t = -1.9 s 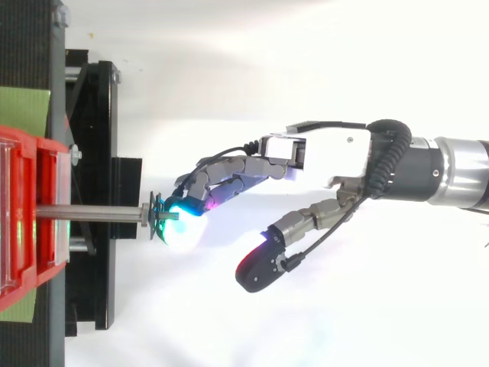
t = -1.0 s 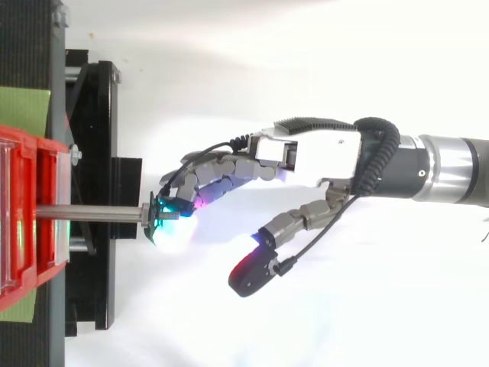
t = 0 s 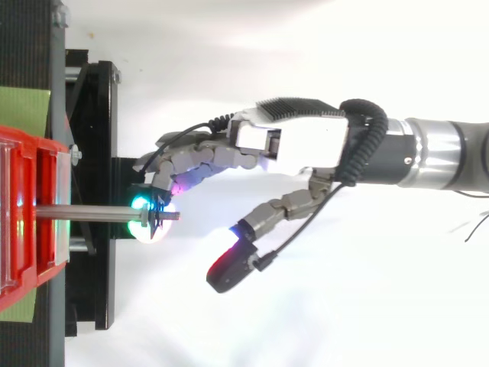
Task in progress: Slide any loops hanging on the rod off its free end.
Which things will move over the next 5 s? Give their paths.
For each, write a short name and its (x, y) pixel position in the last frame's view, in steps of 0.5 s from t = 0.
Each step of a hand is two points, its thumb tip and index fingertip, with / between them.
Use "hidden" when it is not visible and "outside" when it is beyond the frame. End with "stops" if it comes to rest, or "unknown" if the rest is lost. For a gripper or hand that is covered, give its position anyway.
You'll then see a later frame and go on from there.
small black rectangular loop: (157, 214) (157, 214) (157, 214) (158, 214) (158, 214) (158, 214) (159, 215) (161, 215) (162, 216) (161, 216) (173, 220)
black square loop: (160, 213) (160, 213) (160, 213) (160, 212) (161, 212) (162, 212) (163, 213) (165, 213) (166, 214) (165, 215) (176, 222)
large black rectangular loop: (153, 216) (153, 216) (153, 216) (154, 216) (155, 216) (156, 216) (160, 215) (164, 215) (168, 214) (169, 216) (183, 218)
robot hand with glowing fingertips: (212, 284)/(142, 236) (186, 282)/(116, 242) (190, 269)/(120, 232) (191, 267)/(126, 230) (192, 265)/(132, 228) (193, 262)/(138, 226) (191, 261)/(142, 227) (190, 260)/(147, 227) (189, 258)/(152, 228) (187, 264)/(152, 235) (203, 270)/(175, 238)

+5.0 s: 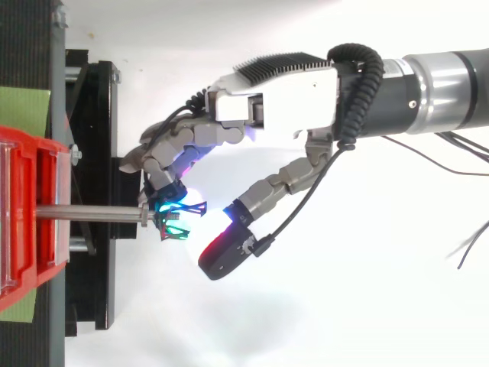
small black rectangular loop: (173, 220) (205, 201) (217, 206) (212, 195) (202, 205) (197, 214) stops
black square loop: (176, 222) (213, 203) (234, 215) (232, 213) (219, 207) (218, 221) (216, 227) (213, 220) stops
large black rectangular loop: (183, 218) (222, 198) (235, 207) (233, 200) (226, 200) (229, 212) (231, 218) (230, 215) stops
robot hand with glowing fingertips: (203, 270)/(175, 238) (240, 253)/(211, 216) (256, 258)/(223, 217) (252, 250)/(221, 212) (241, 244)/(216, 220) (243, 254)/(216, 225) (244, 259)/(218, 228) (241, 254)/(219, 229) (240, 251)/(220, 230) (238, 248)/(220, 231) (237, 246)/(220, 231)

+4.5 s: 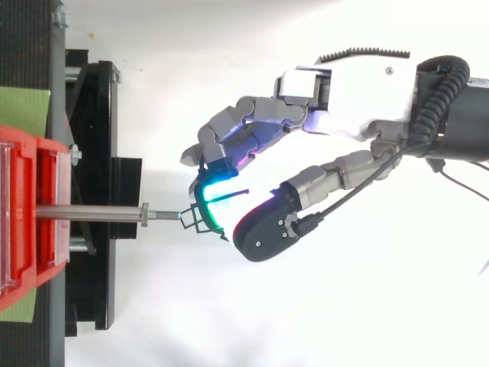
black square loop: (209, 218) (210, 221) (211, 224) (212, 226) (212, 227) (213, 228) (213, 229) (213, 227) (214, 224) (241, 229) (286, 215)
large black rectangular loop: (228, 215) (230, 212) (232, 209) (234, 206) (234, 207) (234, 208) (234, 208) (234, 208) (234, 206) (259, 208) (303, 200)
robot hand with glowing fingertips: (238, 248)/(220, 231) (237, 246)/(220, 231) (235, 244)/(220, 231) (233, 242)/(220, 232) (234, 243)/(220, 232) (236, 244)/(221, 232) (236, 244)/(221, 232) (232, 244)/(221, 231) (231, 241)/(222, 230) (256, 244)/(245, 230) (307, 226)/(293, 217)

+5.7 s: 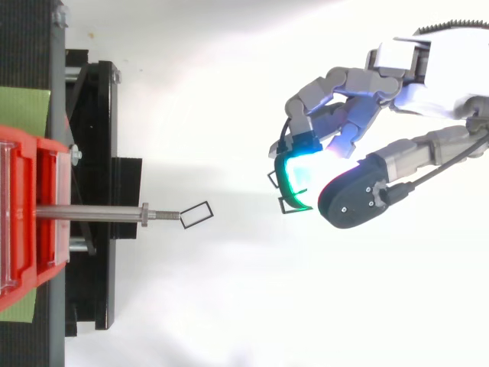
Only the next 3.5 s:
black square loop: (295, 201) (290, 204) (287, 204) (287, 207) (290, 210) stops
robot hand with glowing fingertips: (322, 215)/(305, 208) (319, 221)/(300, 209) (317, 225)/(297, 209) (315, 225)/(295, 208) (314, 222)/(294, 208) stops

